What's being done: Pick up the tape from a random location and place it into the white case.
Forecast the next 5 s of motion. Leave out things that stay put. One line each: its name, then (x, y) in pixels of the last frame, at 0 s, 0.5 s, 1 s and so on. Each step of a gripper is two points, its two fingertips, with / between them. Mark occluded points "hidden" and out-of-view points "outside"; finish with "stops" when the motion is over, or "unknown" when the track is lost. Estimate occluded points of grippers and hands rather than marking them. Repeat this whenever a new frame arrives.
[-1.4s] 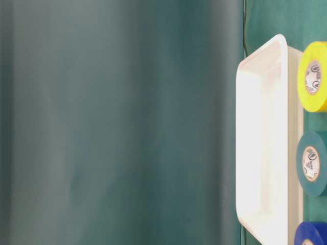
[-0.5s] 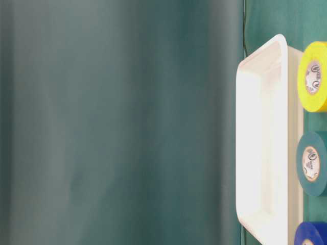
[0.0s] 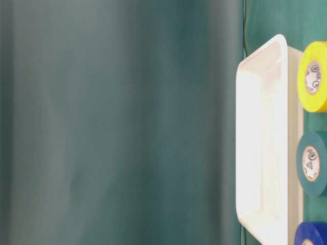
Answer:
robot's left gripper: outside outside outside outside outside (80, 197)/(62, 205) (80, 146)/(64, 142) (85, 144)/(71, 140) (103, 143)/(88, 136) (123, 154)/(112, 148) (115, 163)/(100, 157)

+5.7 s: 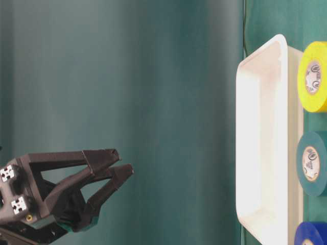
robot's left gripper: (124, 166)/(105, 148) (132, 166)/(113, 145) (167, 156)/(156, 131) (229, 160)/(232, 130) (256, 164)/(264, 131) (282, 168)/(297, 135) (299, 167)/(318, 134) (312, 167)/outside (318, 166)/outside outside (326, 149)/outside

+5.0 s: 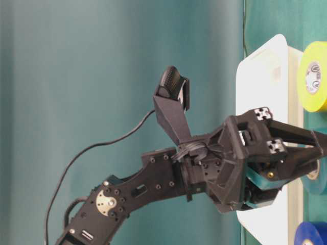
teal tape roll: (317, 161) (268, 157) (195, 157) (123, 158) (91, 162) (91, 162) (92, 162) (96, 159) (102, 160) (104, 162) (105, 161)
robot's left gripper: (326, 149)/outside (266, 145)/(269, 138) (202, 144)/(202, 138) (111, 152)/(106, 147) (85, 152)/(79, 147) (85, 152)/(79, 147) (85, 152)/(79, 147) (92, 147)/(87, 142) (99, 151)/(96, 146) stops

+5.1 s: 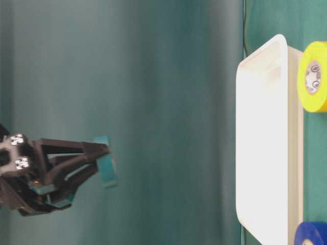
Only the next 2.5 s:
teal tape roll: (106, 161) (151, 158) (217, 162) (252, 163) (263, 162) (269, 161)
robot's left gripper: (103, 152)/(100, 147) (151, 149)/(150, 144) (219, 148)/(220, 143) (258, 155)/(261, 150) (258, 161)/(266, 143) (257, 164)/(269, 140)

